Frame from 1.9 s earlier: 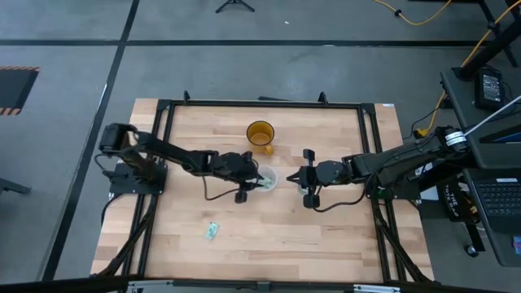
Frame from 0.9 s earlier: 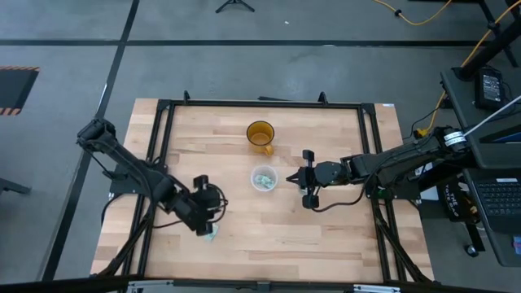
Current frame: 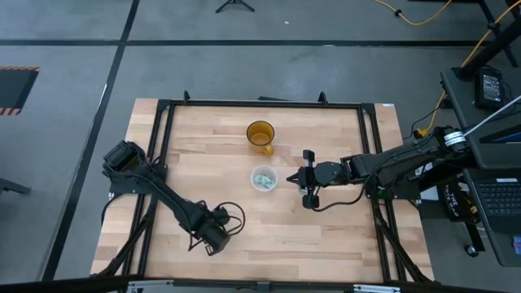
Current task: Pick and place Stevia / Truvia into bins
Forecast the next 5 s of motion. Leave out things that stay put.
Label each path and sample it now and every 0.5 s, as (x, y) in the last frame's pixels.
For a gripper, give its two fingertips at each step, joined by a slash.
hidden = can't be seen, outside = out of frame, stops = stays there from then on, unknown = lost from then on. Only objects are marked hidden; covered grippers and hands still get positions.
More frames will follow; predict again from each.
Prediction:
green sweetener packet: hidden hidden hidden hidden hidden hidden (250, 194) (252, 191) (255, 187) (261, 187) (265, 186)
robot's left gripper: (211, 227)/(213, 233) (210, 230)/(214, 237) (210, 232)/(212, 237) (206, 238)/(206, 239) (209, 227)/(209, 228) (222, 200)/(222, 201) (243, 196)/(243, 197) (251, 188)/(251, 189) (252, 187)/(252, 188) (260, 187)/(259, 188) (263, 186)/(262, 187)
robot's right gripper: (287, 181)/(287, 180) (287, 181)/(287, 180) (287, 181)/(287, 180) (287, 181)/(287, 180) (287, 181)/(287, 180) (280, 184)/(280, 183) (279, 194)/(278, 192) (274, 191)/(274, 190) (272, 189)/(272, 183) (270, 186)/(270, 176) (268, 189)/(268, 179)

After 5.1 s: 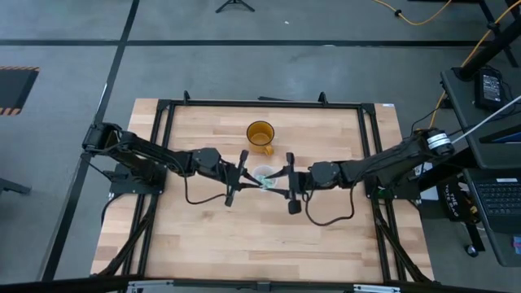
green sweetener packet: (265, 186) (265, 186) (271, 184) (276, 182) (281, 180) hidden hidden hidden hidden hidden hidden
robot's left gripper: (263, 185)/(263, 186) (263, 185)/(263, 186) (263, 185)/(263, 186) (264, 180)/(263, 184) (245, 172)/(244, 176) (231, 170)/(231, 174) stops
robot's right gripper: (266, 190)/(266, 179) (262, 189)/(262, 179) (262, 185)/(262, 184) (268, 187)/(268, 186) (281, 181)/(281, 181) (291, 173)/(291, 173) (306, 176)/(306, 175) (304, 184)/(304, 184) stops

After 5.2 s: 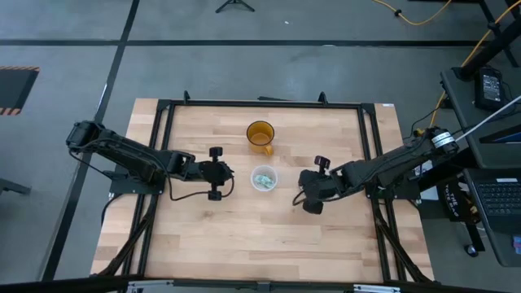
robot's left gripper: (234, 172)/(234, 176) (229, 168)/(229, 168) (218, 158)/(218, 158) (209, 155)/(209, 155) (205, 147)/(205, 147) (203, 140)/(203, 140) stops
robot's right gripper: (303, 185)/(303, 183) (307, 177)/(307, 176) (313, 170)/(313, 169) (322, 159)/(322, 159) (332, 157)/(332, 157) (334, 162)/(334, 162) (333, 163)/(333, 163) (335, 162)/(335, 162) (331, 164)/(331, 164) (328, 167)/(328, 166) (328, 167)/(328, 167)

